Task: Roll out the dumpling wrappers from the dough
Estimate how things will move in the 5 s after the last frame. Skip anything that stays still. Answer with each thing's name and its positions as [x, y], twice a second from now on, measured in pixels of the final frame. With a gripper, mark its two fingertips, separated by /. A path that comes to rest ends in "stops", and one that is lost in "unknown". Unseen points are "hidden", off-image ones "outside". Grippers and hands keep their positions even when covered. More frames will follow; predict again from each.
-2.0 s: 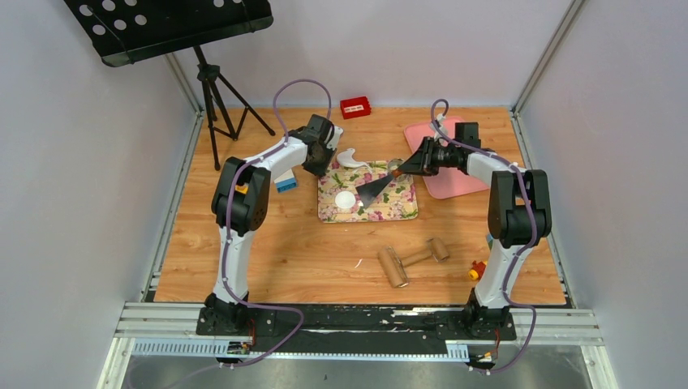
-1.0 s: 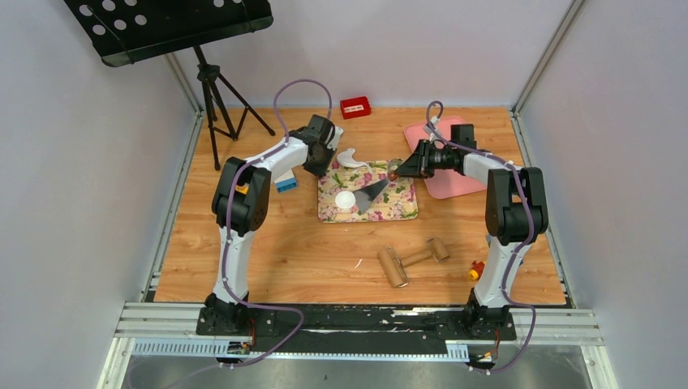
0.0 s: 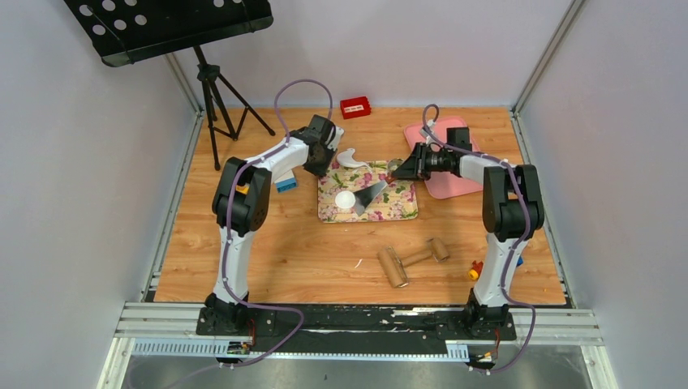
round white dough wrapper: [345, 200] [345, 200] [343, 198] [354, 185] [394, 156] [437, 147] [456, 147] [448, 151] stops
metal scraper with wooden handle: [382, 184] [379, 184] [377, 184] [391, 175] [433, 153] [469, 153] [482, 153] [476, 155] stops
robot's left gripper: [319, 175]/[324, 177] [319, 175]/[324, 177] [319, 175]/[324, 177] [318, 174]/[325, 178] [304, 172]/[327, 182] [306, 162]/[327, 174] [306, 174]/[326, 187] stops
robot's right gripper: [392, 175]/[393, 176] [390, 175]/[391, 177] [387, 175]/[388, 176] [390, 171]/[391, 172] [451, 145]/[451, 147] [497, 147]/[498, 149] [502, 150]/[503, 152] [493, 151]/[495, 154] stops

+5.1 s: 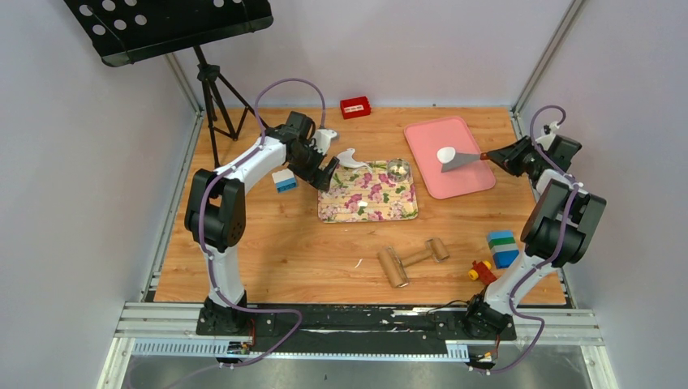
round white dough wrapper: [445, 155] [446, 153] [446, 151] [448, 145] [438, 154] [443, 144] [446, 147] [447, 149] [447, 143] [446, 143] [446, 136]
robot's right gripper: [489, 153]/[491, 155] [490, 150]/[492, 152] [492, 148]/[493, 150] [490, 144]/[492, 146] [478, 150]/[481, 151] [477, 145]/[480, 145] [477, 150]/[481, 149] [483, 138]/[486, 137] [469, 160]/[473, 159] [478, 147]/[482, 146] [471, 162]/[475, 161]

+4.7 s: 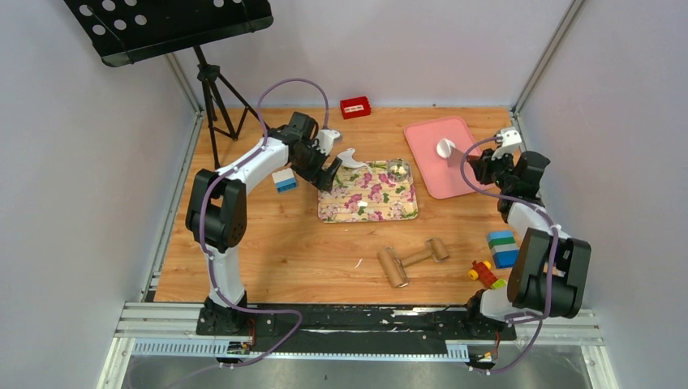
round white dough wrapper: [445, 148] [447, 130] [446, 141] [449, 141] [451, 139] [449, 138] [445, 146] [441, 167] stops
metal scraper with wooden handle: [468, 158] [470, 142] [469, 152] [470, 152] [471, 150] [469, 147] [466, 144] [465, 148] [464, 143] [454, 164] [467, 219]
robot's left gripper: [312, 177]/[331, 190] [312, 177]/[331, 190] [312, 177]/[331, 190] [312, 177]/[331, 190] [312, 177]/[331, 190] [313, 177]/[332, 191] [313, 178]/[332, 191] [314, 178]/[332, 191] [306, 171]/[324, 186] [282, 165]/[299, 191] [259, 213]/[277, 240]
robot's right gripper: [472, 159]/[476, 158] [474, 154]/[478, 153] [470, 163]/[474, 162] [481, 145]/[485, 144] [472, 164]/[476, 163] [483, 139]/[487, 137] [457, 154]/[461, 152] [477, 150]/[481, 148] [466, 144]/[470, 142] [463, 168]/[467, 166] [483, 219]/[486, 219]

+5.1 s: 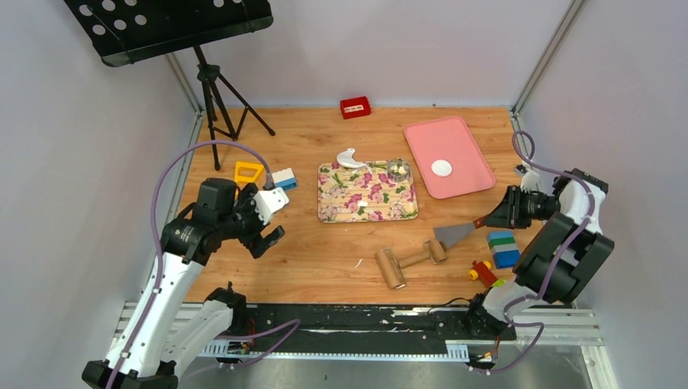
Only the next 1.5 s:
metal scraper with wooden handle: [469, 228] [468, 234] [469, 241] [468, 243]
wooden double-ended roller: [410, 262] [393, 268] stops
robot's left gripper: [259, 213]/[277, 240] [258, 206]/[277, 233] [254, 204]/[275, 230] [214, 204]/[247, 228]
robot's right gripper: [483, 222]/[485, 222] [486, 222]/[502, 224] [517, 208]/[556, 201] [453, 223]/[497, 199]

